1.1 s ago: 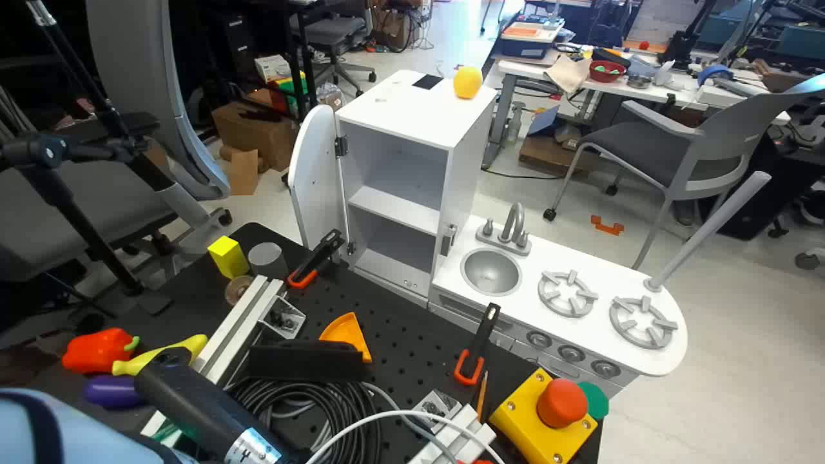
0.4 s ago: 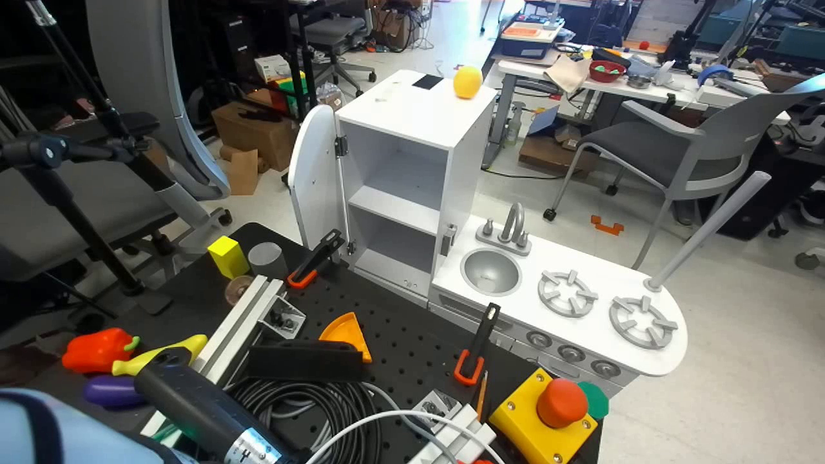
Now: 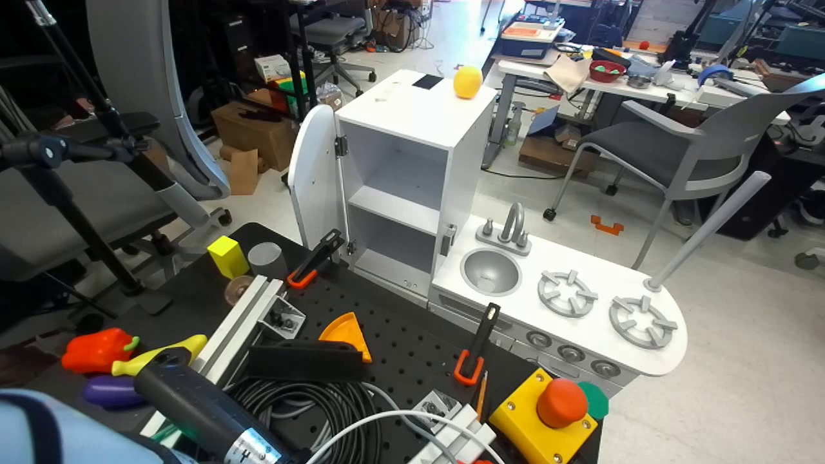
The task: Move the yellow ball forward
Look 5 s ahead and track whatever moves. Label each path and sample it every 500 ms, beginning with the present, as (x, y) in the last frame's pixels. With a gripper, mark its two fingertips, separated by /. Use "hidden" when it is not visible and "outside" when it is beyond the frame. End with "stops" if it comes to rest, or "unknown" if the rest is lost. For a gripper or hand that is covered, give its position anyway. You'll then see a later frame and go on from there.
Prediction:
yellow ball: (467, 81) (467, 81) (467, 81) (467, 81) (467, 81) (467, 81) (467, 81) (469, 81) (468, 82) (452, 84) (428, 89)
gripper: outside (520, 11)/outside (515, 31)/(466, 6) (504, 55)/(465, 32) (494, 76)/(464, 53) (488, 85)/(461, 63) (477, 93)/(451, 70) (474, 103)/(456, 87) (467, 96)/(461, 91) (447, 100)/(441, 96) (423, 104)/(417, 101)

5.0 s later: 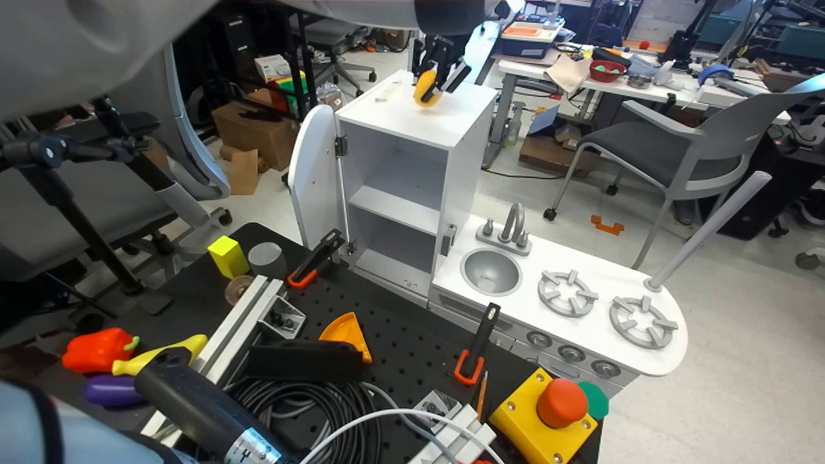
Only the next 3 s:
yellow ball: (428, 89) (407, 100) (402, 104) (405, 104) (409, 106) (422, 110) (422, 112)
gripper: (423, 104)/(417, 101) (401, 115)/(394, 112) (398, 118)/(390, 114) (412, 119)/(386, 107) (421, 111)/(385, 94) (449, 82)/(411, 67) (509, 50)/(470, 38)

